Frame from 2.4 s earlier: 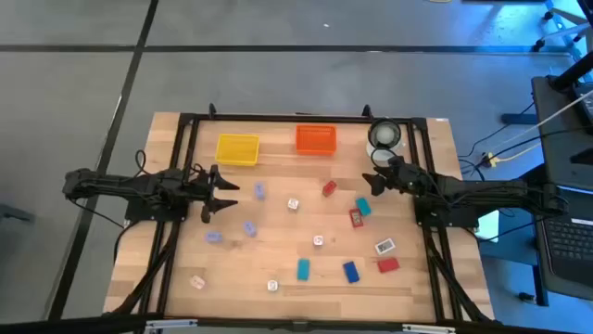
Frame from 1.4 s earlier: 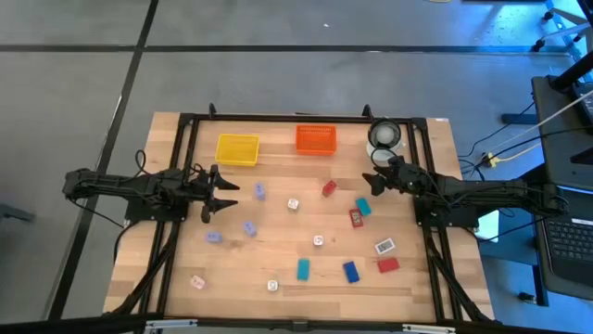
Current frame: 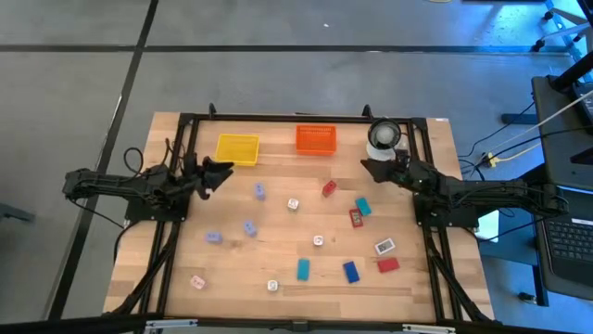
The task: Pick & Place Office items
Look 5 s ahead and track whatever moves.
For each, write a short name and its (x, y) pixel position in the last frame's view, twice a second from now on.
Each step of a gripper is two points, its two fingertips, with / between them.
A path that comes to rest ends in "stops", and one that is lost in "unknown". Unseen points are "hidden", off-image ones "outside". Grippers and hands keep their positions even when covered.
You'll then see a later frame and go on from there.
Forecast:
purple eraser: (213, 238) (213, 238) (213, 238) (213, 238) (213, 238) (213, 238) hidden hidden hidden (244, 231) (249, 162)
robot's left gripper: (234, 164)/(233, 170) (224, 148)/(226, 152) (222, 146)/(225, 149) (226, 151)/(225, 159) (251, 189)/(250, 203) (216, 228)/(213, 243) (215, 230)/(210, 245) (216, 230)/(210, 244) (216, 229)/(212, 240) (223, 231)/(222, 238) (241, 160)/(246, 165)

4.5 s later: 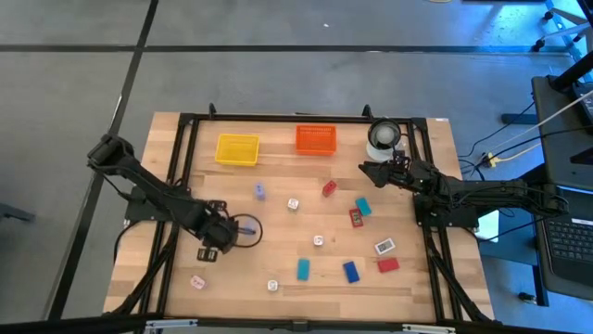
purple eraser: (244, 231) (249, 162) hidden hidden (229, 152) stops
robot's left gripper: (223, 231)/(222, 238) (241, 160)/(246, 165) (225, 145)/(232, 147) (227, 152)/(234, 155) (224, 148)/(233, 154) (248, 150)/(254, 157) (256, 204)/(252, 214) (255, 222)/(249, 232) (252, 226)/(245, 235) stops

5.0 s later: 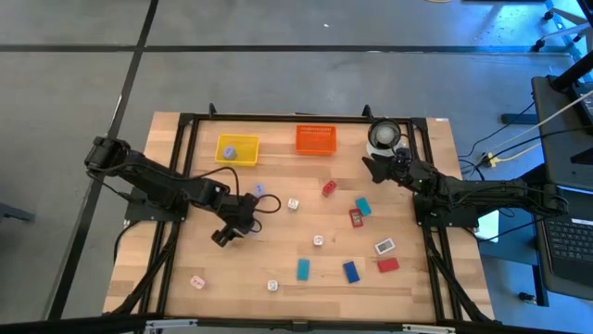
purple eraser: (249, 228) (252, 227) hidden hidden hidden hidden hidden (243, 152) hidden (244, 152) (244, 152)
robot's left gripper: (254, 224)/(244, 237) (254, 228)/(249, 233) (259, 209)/(255, 215) (297, 165)/(297, 173) (280, 136)/(283, 143) (242, 141)/(248, 144) (238, 148)/(245, 152) (244, 143)/(252, 149) (259, 189)/(266, 194) (244, 229)/(252, 235) (222, 248)/(222, 260)

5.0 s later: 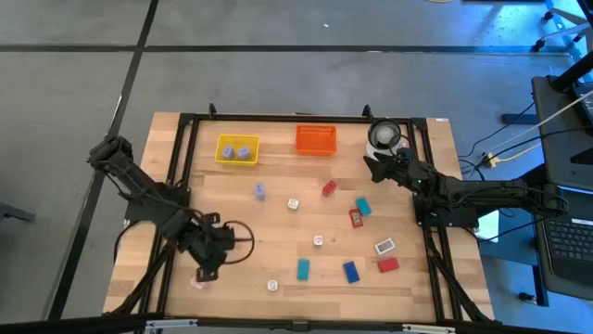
pink eraser: (197, 282) hidden hidden hidden hidden hidden hidden hidden (266, 151) (259, 133) hidden
robot's left gripper: (222, 248)/(222, 260) (210, 268)/(205, 281) (205, 278)/(198, 291) (206, 279)/(200, 291) (203, 274)/(194, 293) (204, 272)/(196, 288) (202, 275)/(199, 283) (233, 246)/(232, 254) (253, 173)/(257, 181) (254, 129)/(260, 133) (241, 133)/(247, 136)

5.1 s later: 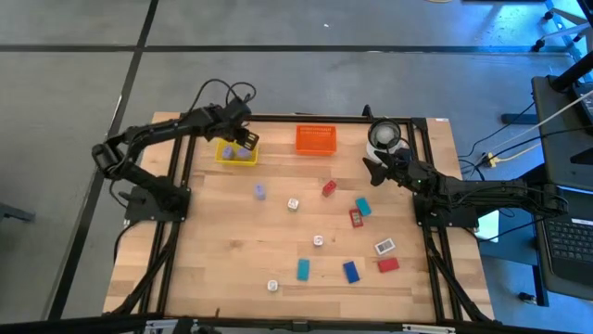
robot's left gripper: (239, 134)/(245, 136) (231, 137)/(235, 142) (230, 138)/(232, 144) (226, 138)/(229, 145) (225, 129)/(230, 138) (257, 140)/(263, 146) (265, 159)/(275, 162) (262, 165)/(273, 169) (253, 190)/(265, 188) stops

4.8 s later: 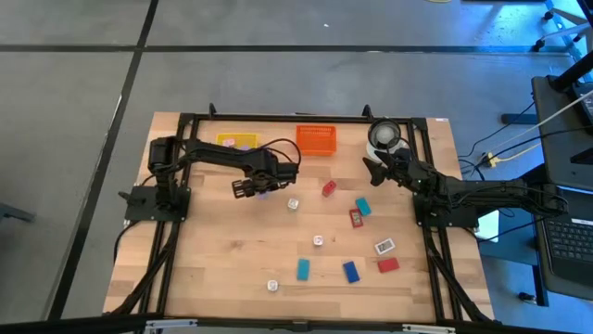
purple eraser: (259, 191) (259, 191) (265, 181) (269, 175) hidden hidden hidden hidden hidden (250, 148) (250, 148)
robot's left gripper: (255, 192)/(266, 189) (256, 191)/(266, 188) (262, 192)/(268, 190) (270, 161)/(277, 160) (259, 143)/(266, 143) (248, 140)/(254, 141) (247, 142)/(254, 143) (245, 145)/(255, 146) (251, 143)/(265, 143) (268, 132)/(281, 134) (290, 125)/(301, 129)

